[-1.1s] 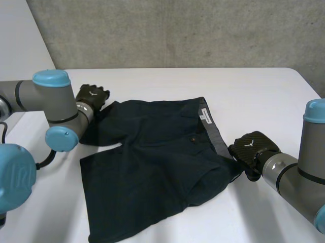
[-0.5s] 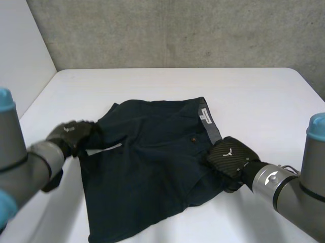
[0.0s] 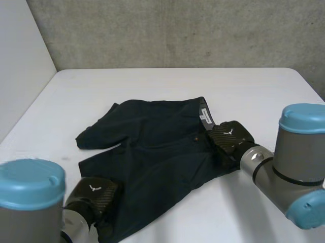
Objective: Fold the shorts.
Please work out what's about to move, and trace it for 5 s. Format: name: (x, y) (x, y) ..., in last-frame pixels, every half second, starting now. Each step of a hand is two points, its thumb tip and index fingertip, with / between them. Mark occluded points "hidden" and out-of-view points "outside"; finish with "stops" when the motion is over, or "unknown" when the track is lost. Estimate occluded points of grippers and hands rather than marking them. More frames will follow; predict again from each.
dark navy shorts: (150, 157) (150, 157) (150, 150) (150, 144) (153, 146) (157, 149) (161, 152) (153, 63) (156, 77) (168, 161) (169, 141)
left robot hand: (106, 229)/(119, 194) (118, 232)/(127, 208) (106, 191)/(115, 171) (95, 150)/(103, 135) (95, 139)/(103, 125) (98, 136)/(107, 122) (102, 133)/(111, 118) (83, 47)/(89, 35) (78, 81)/(87, 65) (81, 195)/(100, 171) (121, 104)/(129, 86)
right robot hand: (222, 162)/(209, 138) (223, 162)/(210, 140) (224, 163)/(211, 141) (225, 164)/(211, 142) (226, 159)/(212, 138) (228, 152)/(213, 133) (230, 145)/(214, 129) (238, 66)/(228, 45) (248, 95)/(235, 73) (258, 196)/(238, 176) (247, 140)/(235, 116)

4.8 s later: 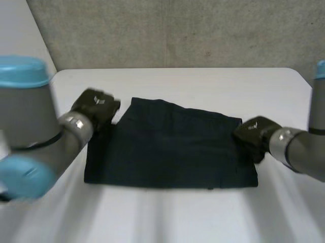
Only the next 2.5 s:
dark navy shorts: (171, 148) (166, 132) (167, 134) (170, 134) (191, 141) (173, 148)
left robot hand: (109, 120)/(119, 105) (139, 78)/(145, 57) (131, 107)/(136, 73) (111, 136)/(117, 94) (106, 136)/(111, 91) (103, 121)/(107, 73)
right robot hand: (249, 154)/(234, 137) (244, 117)/(237, 85) (239, 149)/(230, 114) (242, 152)/(235, 128) (263, 127)/(251, 104) (167, 152)/(150, 130)

